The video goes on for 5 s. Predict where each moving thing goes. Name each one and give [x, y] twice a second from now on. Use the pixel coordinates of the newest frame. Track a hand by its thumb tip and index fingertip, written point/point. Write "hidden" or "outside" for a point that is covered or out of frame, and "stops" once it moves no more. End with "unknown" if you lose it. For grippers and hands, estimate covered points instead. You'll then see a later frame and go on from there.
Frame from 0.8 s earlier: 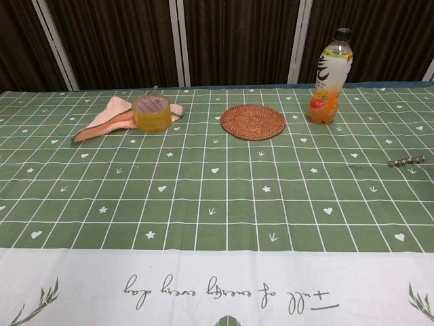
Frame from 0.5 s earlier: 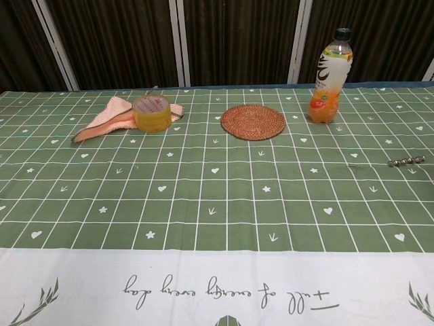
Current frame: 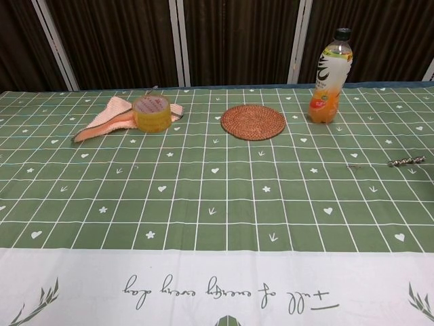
silver beaded metal stick: [407, 162] [407, 162] [407, 162] [407, 162] [407, 162] [407, 162] [403, 160] [400, 150] [396, 130] [403, 110] [405, 113]
right robot hand: outside outside outside [427, 161]/[419, 145] [425, 161]/[419, 148] [422, 162]/[417, 153] [419, 162]/[416, 157] [416, 151]/[412, 146] [412, 128]/[409, 123] [423, 104]/[418, 99] [425, 105]/[420, 100]

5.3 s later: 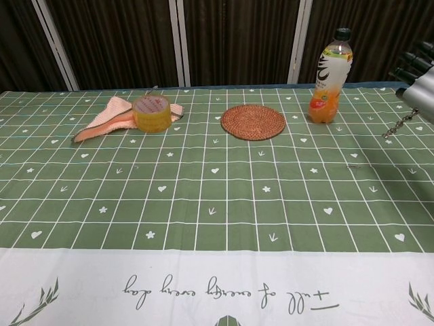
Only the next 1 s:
silver beaded metal stick: [401, 124] [391, 135] [382, 144]
right robot hand: [418, 113]/[414, 109] [408, 125]/[403, 120] [399, 134]/[395, 130]

